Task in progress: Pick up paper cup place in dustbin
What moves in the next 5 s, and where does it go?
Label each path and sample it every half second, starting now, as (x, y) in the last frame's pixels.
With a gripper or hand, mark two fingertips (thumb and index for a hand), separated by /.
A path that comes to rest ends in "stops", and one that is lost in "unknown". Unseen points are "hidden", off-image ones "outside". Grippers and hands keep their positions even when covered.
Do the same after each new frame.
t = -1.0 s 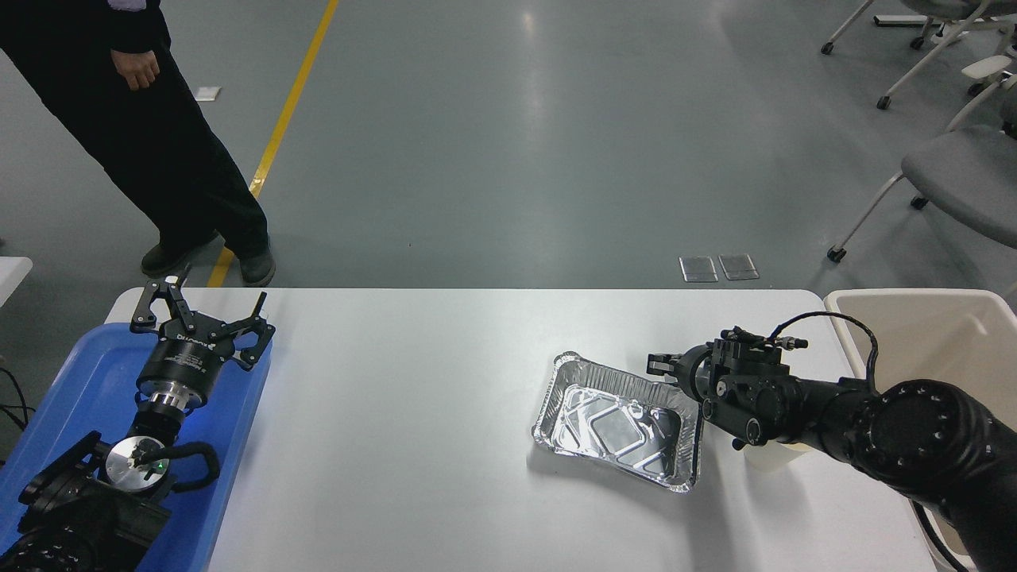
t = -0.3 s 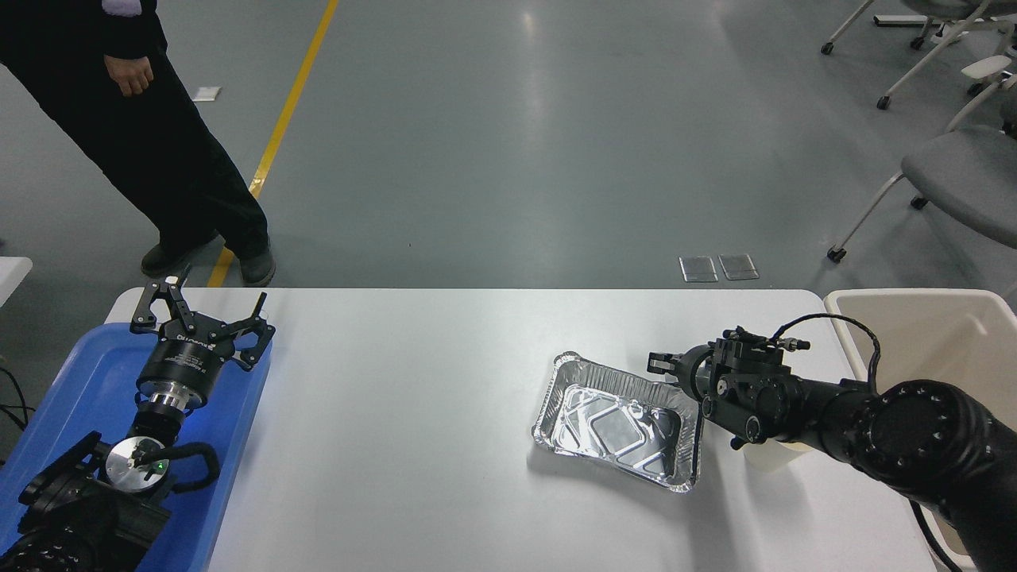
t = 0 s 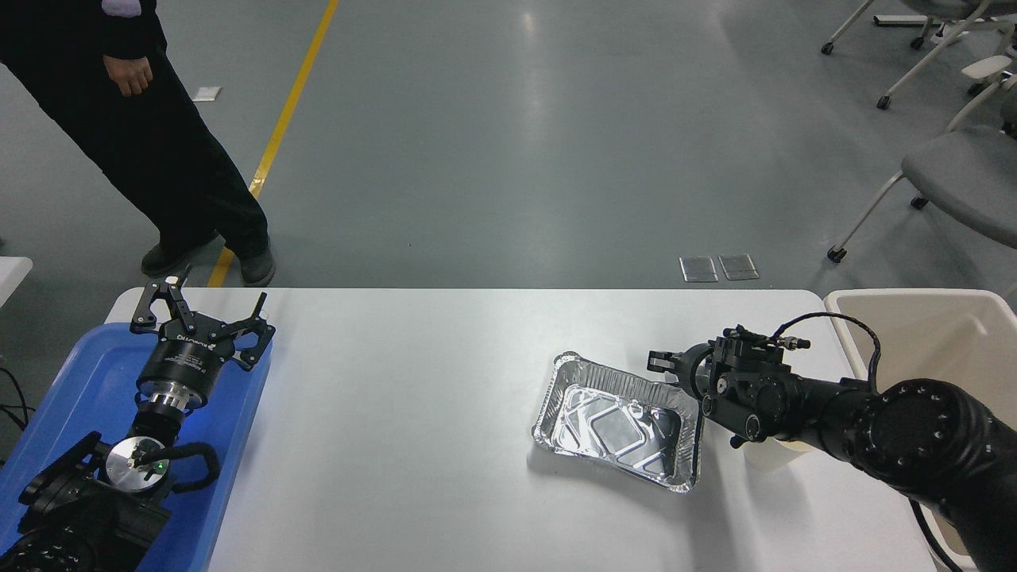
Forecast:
robot's right gripper: (676, 359)/(676, 359) (676, 361)/(676, 361) (636, 352)/(636, 352) (622, 328)/(683, 331) (643, 320)/(715, 314) (686, 295)/(774, 295) (724, 297)/(816, 300) (764, 360)/(849, 365) (785, 386)/(859, 397) (798, 417)/(862, 427) (820, 435)/(820, 435)

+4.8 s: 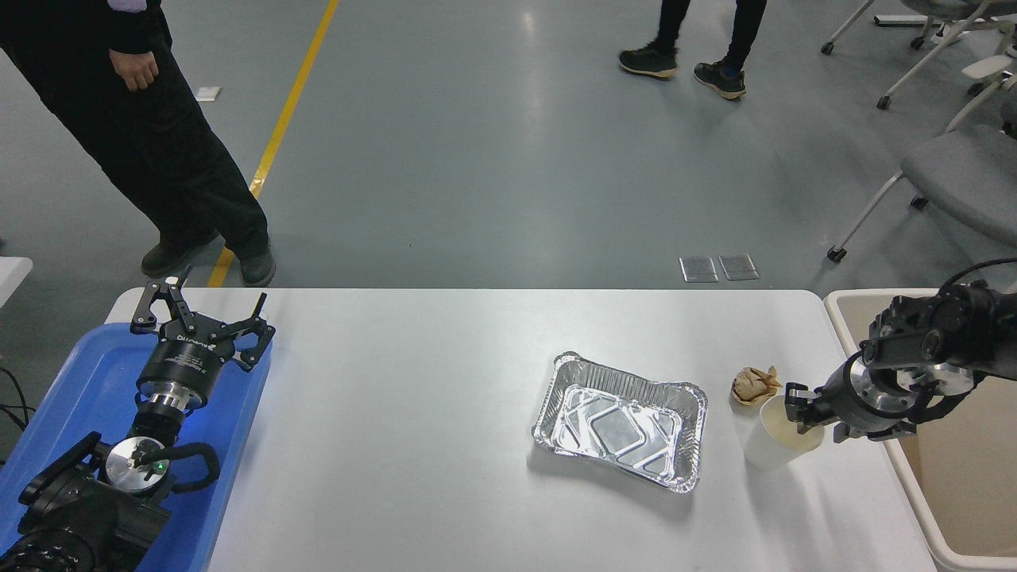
white paper cup: (782, 434) (789, 424) (805, 390) (828, 288) (866, 207) (952, 196) hidden (1014, 386) (1011, 403) hidden hidden
human hand on the left: outside outside outside (29, 57)/(39, 80) (39, 60)/(51, 85) (32, 68)/(45, 86) (85, 74)/(85, 89) (122, 69)/(116, 85) stops
human hand on the right: (157, 70)/(151, 84) (166, 67)/(159, 82) (180, 64)/(173, 80) (200, 63)/(203, 75) (212, 58)/(222, 67) (210, 45)/(219, 54) outside outside outside outside outside
robot's right gripper: (814, 428)/(834, 433) (818, 439)/(818, 439) (847, 395)/(847, 395) (880, 292)/(880, 292) (917, 202)/(917, 202) outside outside outside outside outside outside

